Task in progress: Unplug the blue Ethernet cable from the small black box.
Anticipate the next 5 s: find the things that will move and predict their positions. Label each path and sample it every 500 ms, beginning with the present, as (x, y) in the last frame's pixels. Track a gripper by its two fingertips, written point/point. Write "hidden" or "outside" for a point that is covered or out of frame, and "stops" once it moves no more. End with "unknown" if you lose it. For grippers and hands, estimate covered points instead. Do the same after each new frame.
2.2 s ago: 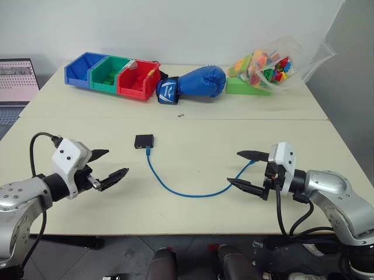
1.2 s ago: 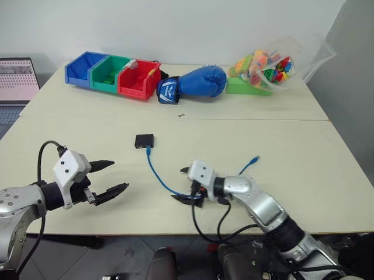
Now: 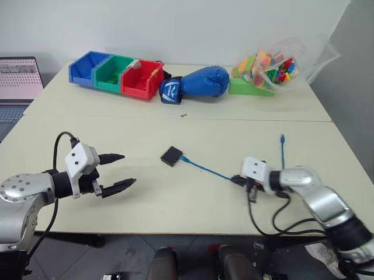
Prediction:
small black box: (172, 156) (179, 160) (179, 161) (177, 162) (176, 160) (175, 161) (176, 161) (178, 162) (178, 165) (179, 173) (180, 177)
blue Ethernet cable: (246, 167) (251, 168) (251, 167) (250, 166) (251, 164) (251, 163) (252, 163) (253, 163) (253, 164) (253, 167) (253, 169)
left gripper: (125, 156)/(136, 179) (130, 159)/(140, 183) (133, 163)/(143, 186) (134, 164)/(144, 187) (162, 157)/(168, 176) (180, 156)/(183, 170) (181, 157)/(183, 168) (181, 158)/(182, 165) (181, 162)/(181, 167) (182, 170)/(182, 175) (182, 174)/(181, 179)
right gripper: (233, 177)/(230, 180) (229, 171)/(225, 182) (199, 158)/(191, 172) (191, 162)/(189, 165) (190, 155)/(189, 160) (189, 152)/(190, 157) (190, 152)/(191, 157) (192, 152)/(192, 157) (193, 154)/(192, 163) (196, 160)/(193, 175) (197, 165)/(192, 180)

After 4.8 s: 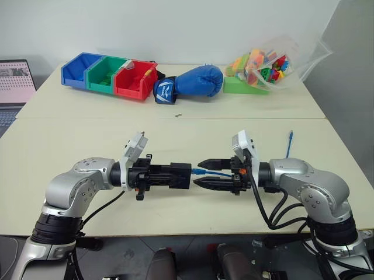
small black box: (180, 176) (179, 178) (179, 180) (180, 181) (181, 183) (181, 181) (181, 180) (182, 181) (177, 179) (164, 167) (151, 132)
blue Ethernet cable: (254, 169) (253, 169) (252, 170) (252, 171) (252, 171) (251, 171) (251, 170) (252, 171) (255, 167) (264, 157) (270, 158)
left gripper: (183, 173)/(182, 178) (182, 175)/(181, 181) (182, 177)/(181, 183) (183, 178)/(182, 184) (183, 180)/(182, 185) (183, 178)/(182, 184) (184, 177)/(183, 183) (184, 178)/(183, 184) (179, 176)/(178, 181) (165, 164)/(167, 169) (150, 129)/(154, 131)
right gripper: (198, 164)/(193, 181) (196, 165)/(192, 179) (194, 172)/(192, 177) (195, 174)/(194, 179) (196, 176)/(195, 181) (196, 171)/(194, 184) (194, 170)/(191, 183) (194, 174)/(192, 181) (204, 161)/(202, 166) (228, 123)/(225, 124) (240, 111)/(227, 116)

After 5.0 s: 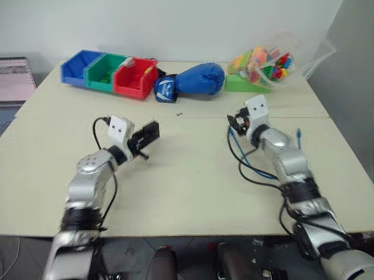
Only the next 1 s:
small black box: (151, 132) (140, 127) (138, 129)
left gripper: (150, 129)/(154, 131) (137, 125)/(144, 126) (132, 132)/(151, 136)
right gripper: (240, 111)/(227, 116) (194, 131)/(185, 146) (196, 130)/(187, 146)

